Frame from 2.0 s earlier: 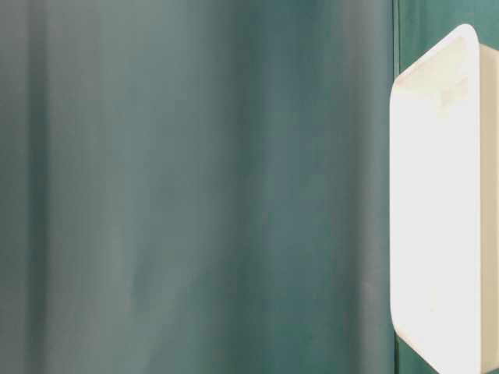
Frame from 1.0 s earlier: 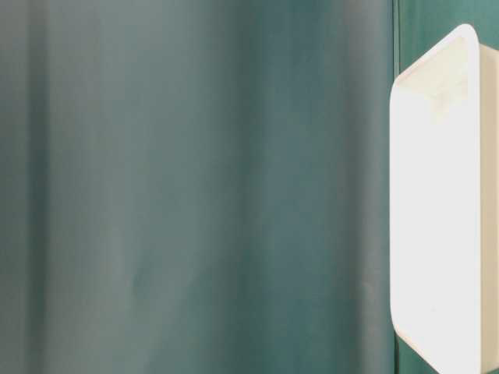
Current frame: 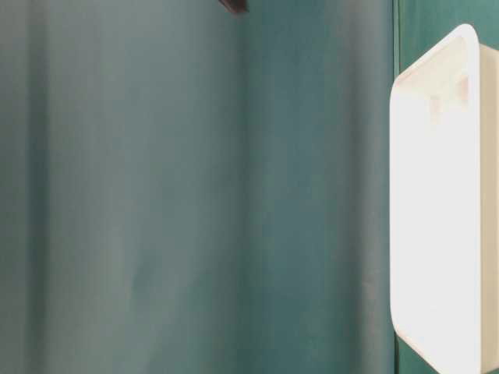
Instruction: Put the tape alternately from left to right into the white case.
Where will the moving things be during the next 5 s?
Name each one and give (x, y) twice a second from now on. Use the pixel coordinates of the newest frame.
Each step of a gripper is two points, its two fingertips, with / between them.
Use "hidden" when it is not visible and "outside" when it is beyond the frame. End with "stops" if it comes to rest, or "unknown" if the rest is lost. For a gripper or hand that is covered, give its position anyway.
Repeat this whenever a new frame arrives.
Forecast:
right gripper: (242, 12)/(261, 0) (304, 69)/(328, 48) (330, 88)/(357, 66) (346, 98)/(377, 78) (362, 104)/(396, 85) (370, 81)/(406, 53) (372, 55)/(410, 16) outside outside outside outside
left gripper: outside (307, 371)/(331, 372) (321, 367)/(348, 372) (340, 363)/(369, 372) (354, 359)/(386, 372) stops

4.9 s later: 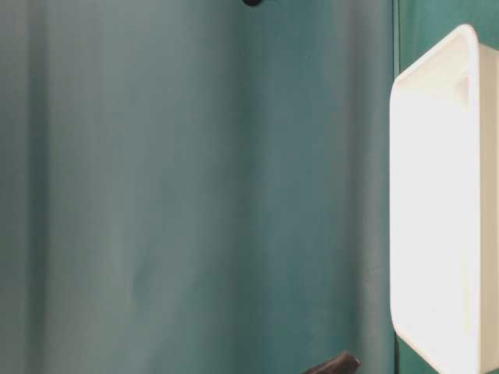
teal tape roll: hidden hidden hidden hidden hidden (444, 52) (406, 128) (394, 177) (391, 195) (391, 194) (436, 201)
right gripper: outside outside outside outside outside (440, 43)/(465, 34) (401, 128)/(427, 128) (395, 180)/(414, 184) (394, 200)/(410, 204) (393, 200)/(408, 204) (400, 204)/(412, 207)

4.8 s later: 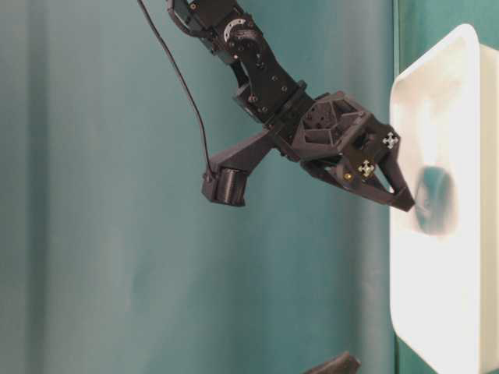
right gripper: (400, 204)/(411, 207) (401, 203)/(415, 207) (402, 202)/(419, 207) (385, 200)/(423, 202) (416, 195)/(469, 180) (426, 171)/(485, 145) (426, 170)/(485, 145) (426, 170)/(485, 144) (426, 170)/(485, 144) (429, 167)/(488, 141) (433, 163)/(492, 136)
left gripper: (354, 357)/(386, 372) (354, 357)/(386, 372) (354, 357)/(386, 372) (354, 357)/(386, 372) (354, 357)/(386, 372) (355, 357)/(387, 372) (392, 360)/(428, 372) (428, 364)/(469, 372) (476, 367)/(497, 372) (497, 363)/(497, 372) (497, 358)/(497, 372)

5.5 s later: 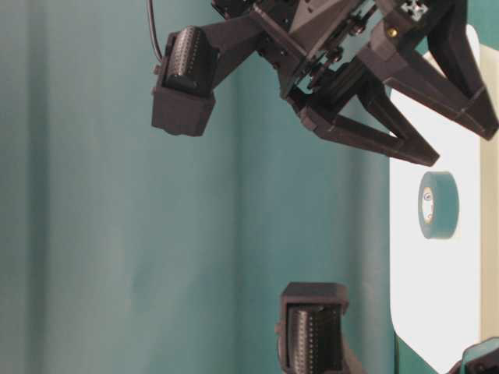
blue tape roll: hidden hidden hidden hidden hidden (455, 326) (413, 313) (424, 306) (446, 304) (465, 302) (465, 300)
left gripper: outside outside outside outside outside (435, 319)/(444, 320) (398, 311)/(407, 310) (410, 306)/(418, 304) (419, 305)/(426, 305) (426, 303)/(434, 306) (422, 303)/(431, 307)

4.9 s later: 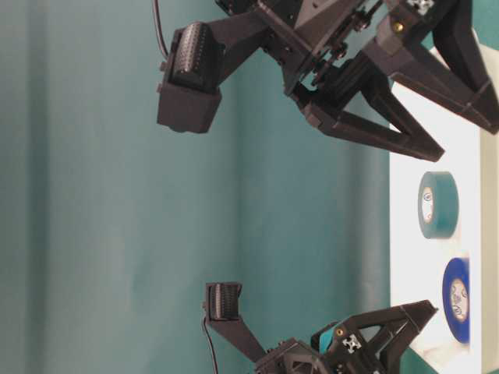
right gripper: (441, 157)/(497, 128) (441, 157)/(497, 128) (441, 157)/(497, 128) (441, 156)/(497, 128) (441, 156)/(497, 128) (475, 140)/(497, 92) (491, 137)/(497, 82) (494, 143)/(497, 93) (496, 150)/(497, 105) (497, 156)/(497, 117) (497, 148)/(497, 119)
left gripper: (426, 304)/(435, 307) (408, 301)/(416, 305) (399, 339)/(419, 347) (394, 364)/(421, 372) outside outside outside outside outside outside outside

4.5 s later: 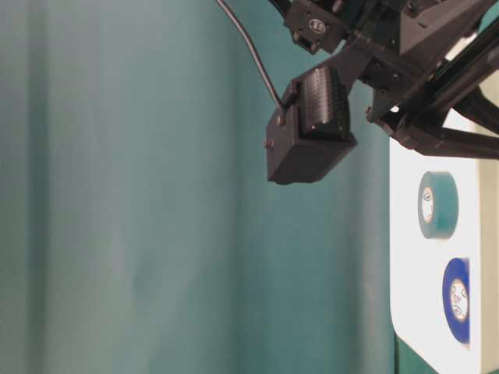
white tape roll: hidden hidden hidden hidden (472, 121) (425, 125) (406, 123) (416, 127) (428, 130) (437, 133) (437, 133)
right gripper: (497, 156)/(497, 117) (497, 148)/(497, 119) (493, 141)/(496, 122) (464, 141)/(484, 125) (433, 139)/(463, 129) (392, 135)/(413, 133) (382, 127)/(398, 128) (386, 128)/(400, 130) (389, 130)/(402, 132) (389, 134)/(405, 135) (375, 150)/(412, 141)

